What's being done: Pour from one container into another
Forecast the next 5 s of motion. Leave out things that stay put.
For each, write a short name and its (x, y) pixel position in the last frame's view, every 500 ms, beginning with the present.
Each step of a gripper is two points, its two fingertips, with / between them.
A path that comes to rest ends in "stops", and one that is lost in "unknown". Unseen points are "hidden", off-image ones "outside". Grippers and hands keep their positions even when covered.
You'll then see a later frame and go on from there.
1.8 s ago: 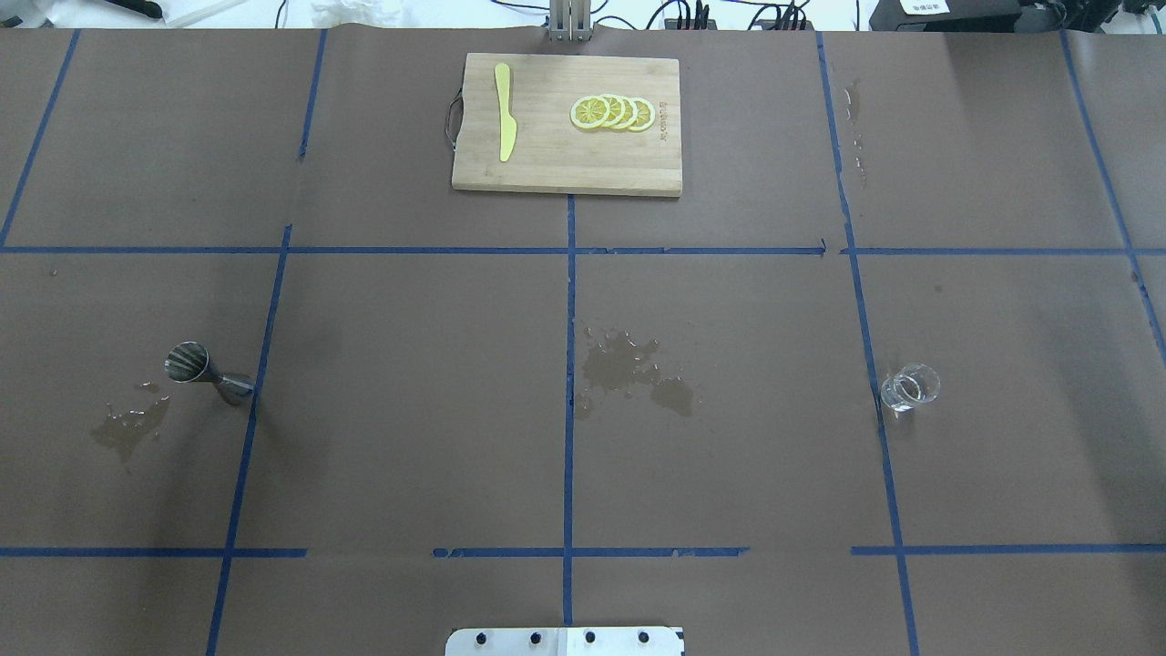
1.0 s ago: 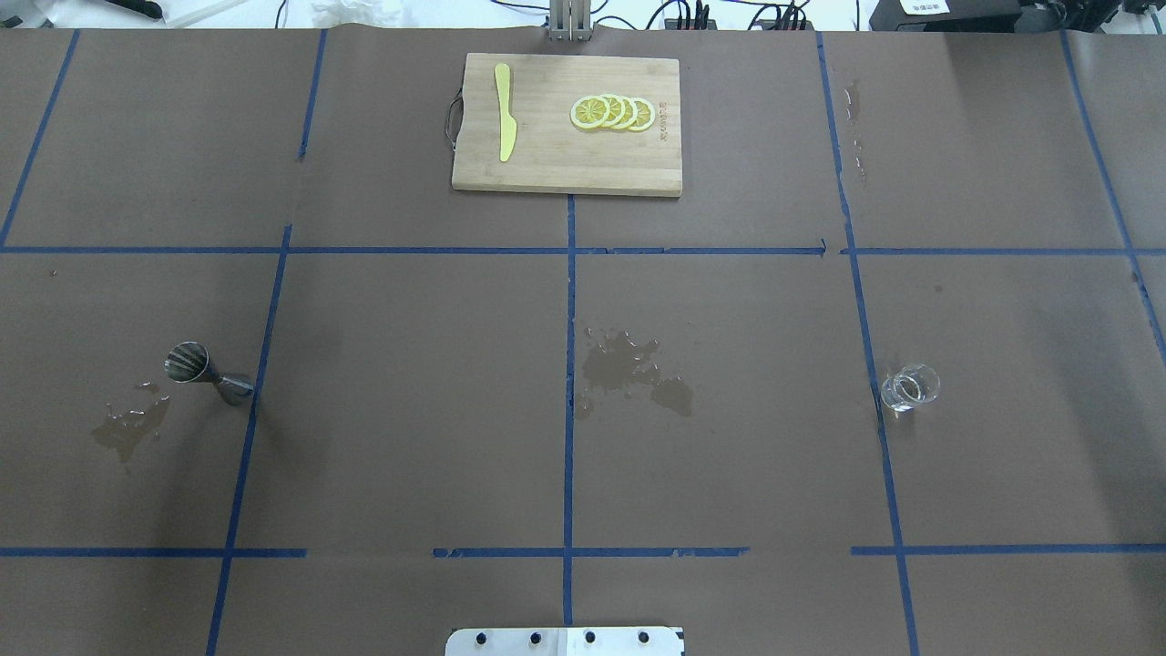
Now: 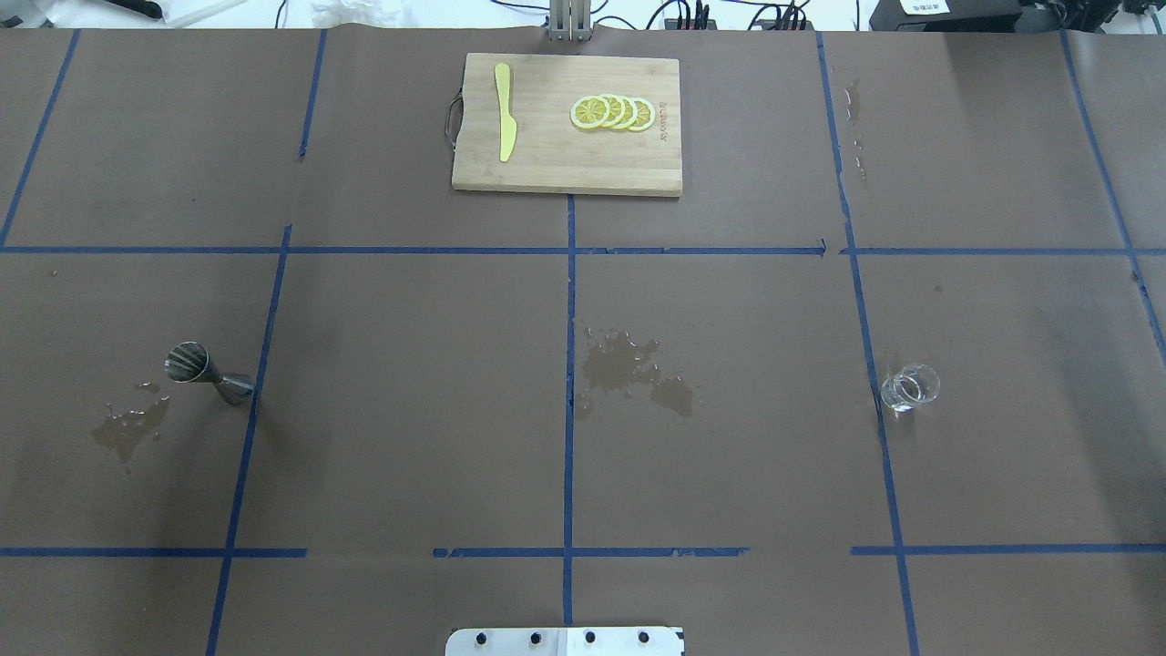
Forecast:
robot's left gripper: outside outside outside outside outside outside outside outside (17, 232)/(79, 260) (66, 294)/(136, 311) (114, 333)/(183, 349)

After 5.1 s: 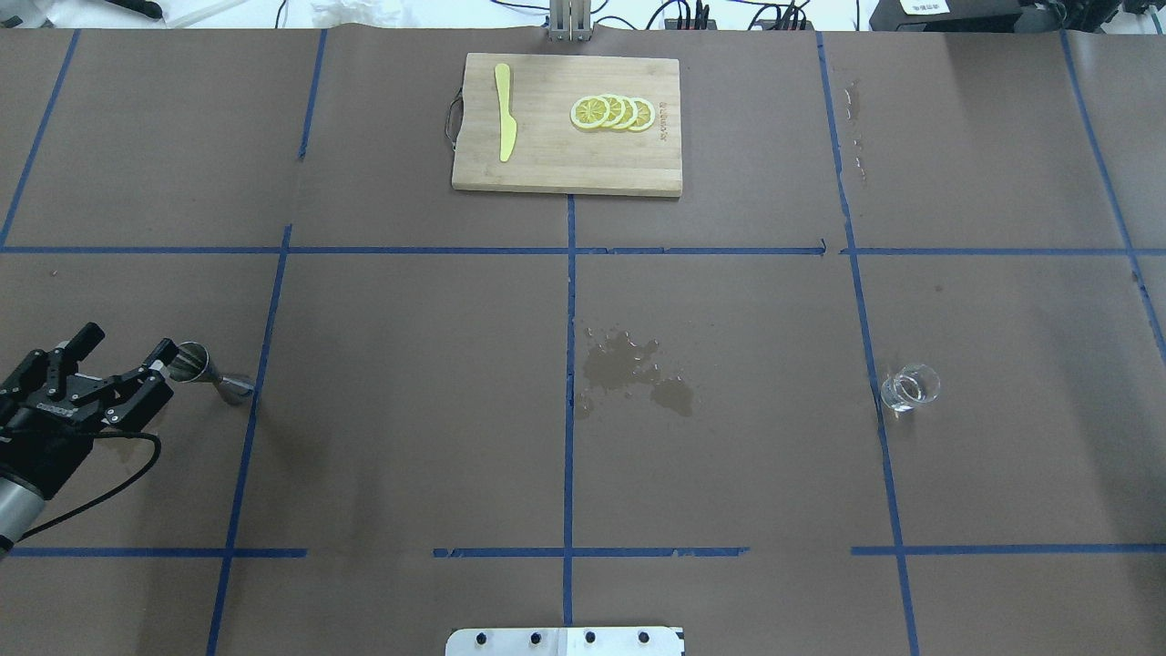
robot's left gripper: (125, 339)/(194, 354) (146, 352)/(215, 366) (161, 359)/(229, 373) (176, 368)/(242, 382) (179, 373)/(245, 388) (186, 377)/(251, 393) (194, 382)/(257, 399) (182, 365)/(245, 381) (177, 358)/(240, 373) (180, 362)/(241, 377) (191, 361)/(246, 375)

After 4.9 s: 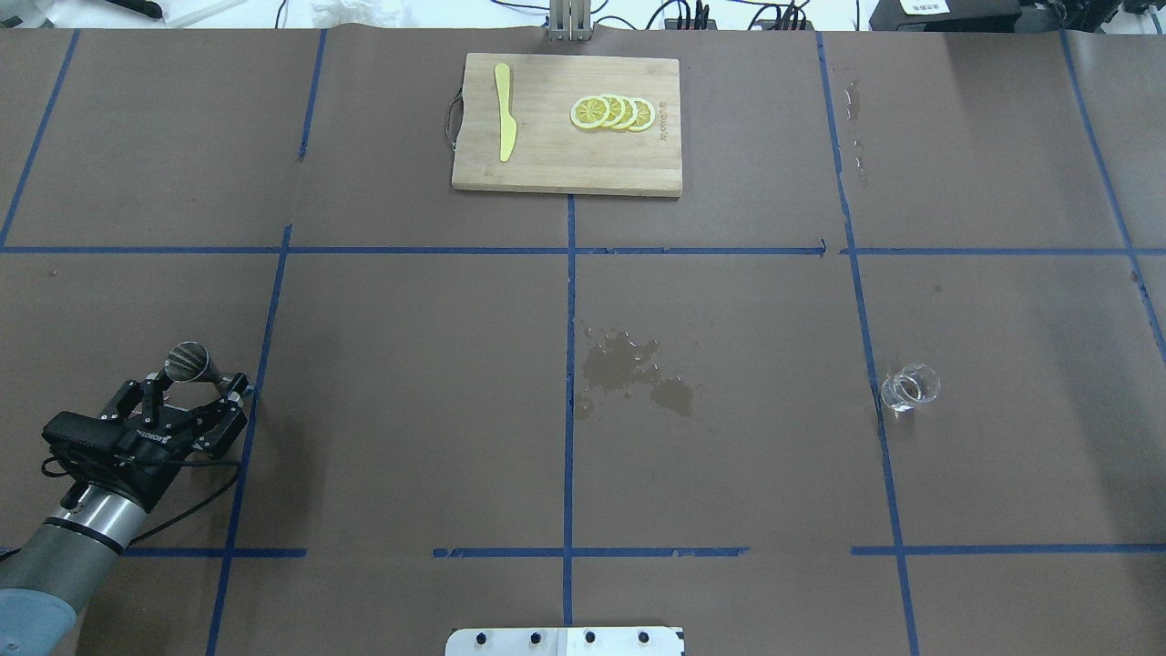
steel double-cone jigger: (210, 374) (210, 374) (208, 372) (205, 369) (205, 368) (215, 363) (215, 331) (320, 305) (466, 272) (533, 259) (574, 254)
robot's left gripper: (188, 361)/(246, 376) (198, 359)/(246, 372) (202, 359)/(244, 370) (217, 358)/(232, 362) (221, 356)/(235, 361) (237, 347)/(250, 357) (242, 321)/(251, 336) (347, 303)/(352, 320) (487, 273)/(490, 291) (572, 263)/(574, 280) (590, 263)/(592, 281)

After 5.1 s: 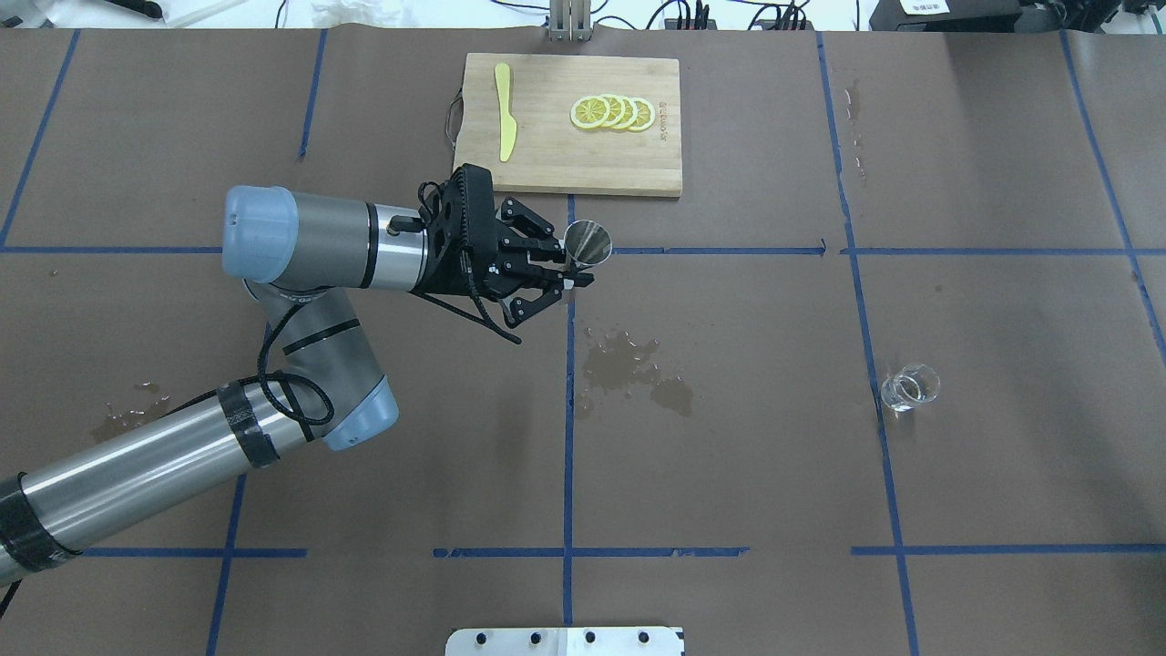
robot's right gripper: outside (1113, 259)/outside (1022, 291)/(1097, 311) (945, 321)/(1018, 339) (923, 329)/(996, 341) (913, 340)/(986, 347) (899, 348)/(974, 353) (887, 355)/(962, 359) (871, 360)/(943, 363) (874, 362)/(945, 367) (869, 369)/(939, 373)

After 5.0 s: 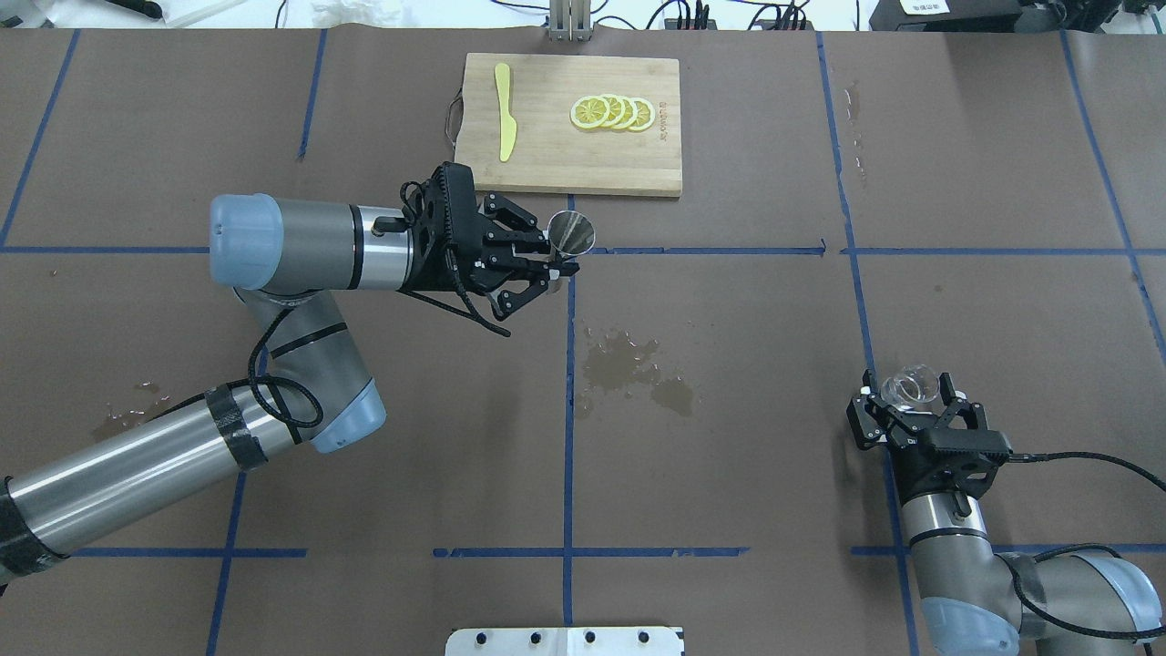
small clear glass cup: (909, 390) (909, 390) (909, 390) (909, 389) (910, 382) (915, 374) (909, 364) (864, 315) (820, 267) (773, 235) (725, 210)
robot's right gripper: (869, 369)/(939, 373) (867, 375)/(933, 378) (879, 374)/(925, 377) (884, 373)/(920, 376) (882, 367)/(919, 369) (887, 355)/(927, 355) (886, 359)/(926, 352) (864, 334)/(905, 320) (806, 265)/(847, 249) (738, 216)/(780, 199) (692, 190)/(736, 172)

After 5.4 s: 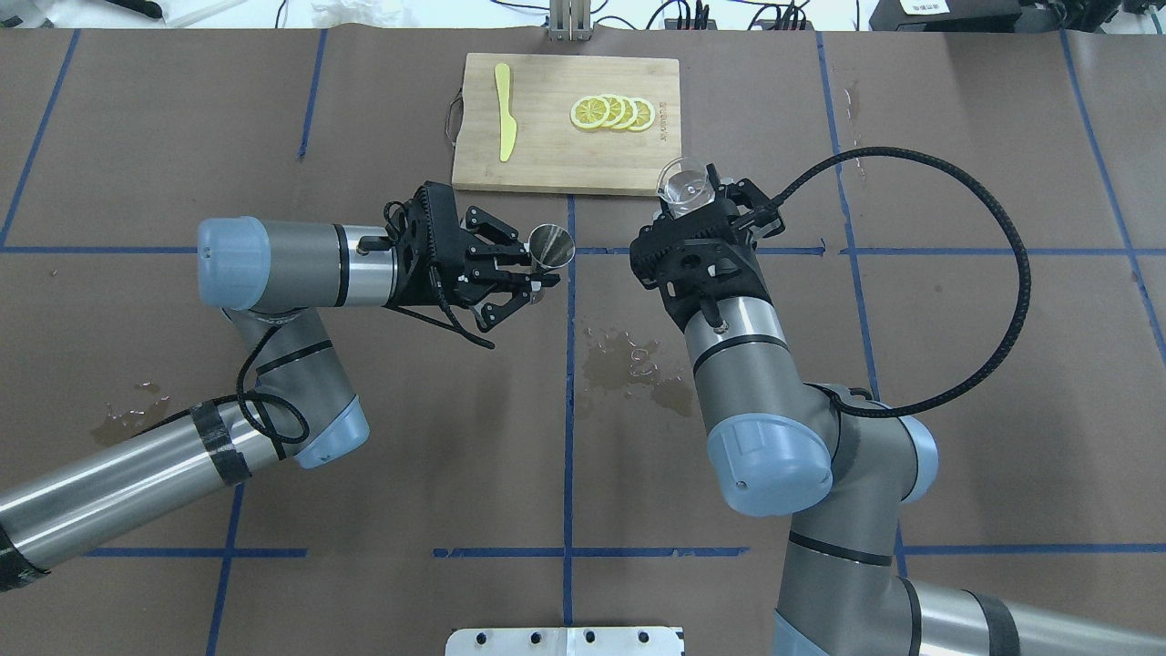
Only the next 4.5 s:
small clear glass cup: (685, 190) (657, 208) (628, 223) (603, 227) (591, 224) (591, 221) (590, 220) (582, 218) stops
robot's right gripper: (666, 187)/(708, 167) (637, 209)/(678, 187) (613, 221)/(653, 197) (593, 227)/(631, 203) (586, 226)/(622, 200) (586, 223)/(621, 196) (589, 218)/(620, 190) (590, 213)/(618, 182) stops

